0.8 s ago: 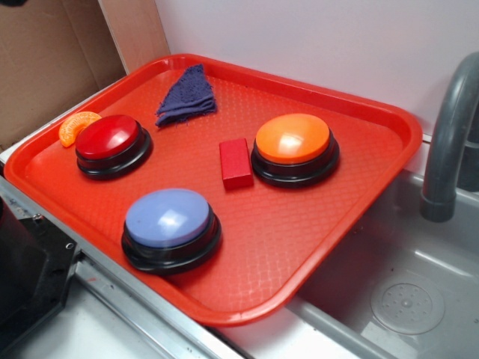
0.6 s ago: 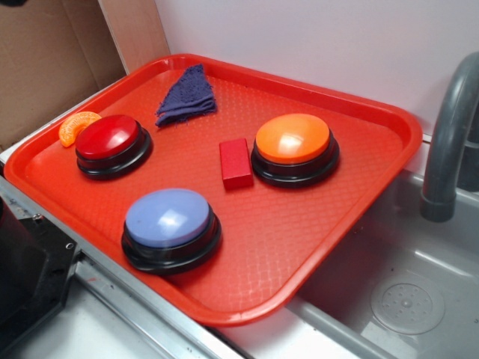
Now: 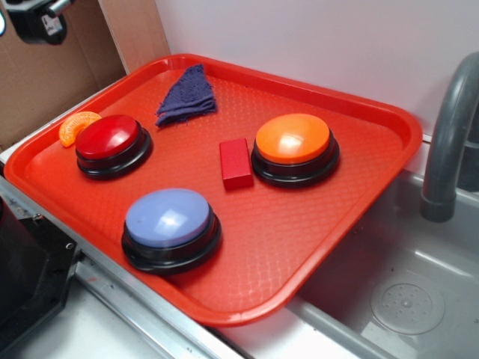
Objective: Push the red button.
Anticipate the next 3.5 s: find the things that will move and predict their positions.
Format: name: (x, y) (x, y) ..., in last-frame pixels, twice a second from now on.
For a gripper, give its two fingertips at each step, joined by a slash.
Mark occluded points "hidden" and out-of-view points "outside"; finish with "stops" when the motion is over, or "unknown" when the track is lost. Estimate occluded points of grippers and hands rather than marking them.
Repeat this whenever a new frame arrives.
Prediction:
robot's right gripper: (6, 40)/(55, 44) (81, 105)/(123, 115) (103, 128)/(143, 138) (80, 119)/(120, 135) (66, 78)/(109, 92) (55, 54)/(98, 64) (42, 36)/(86, 40) (37, 26)/(81, 27)

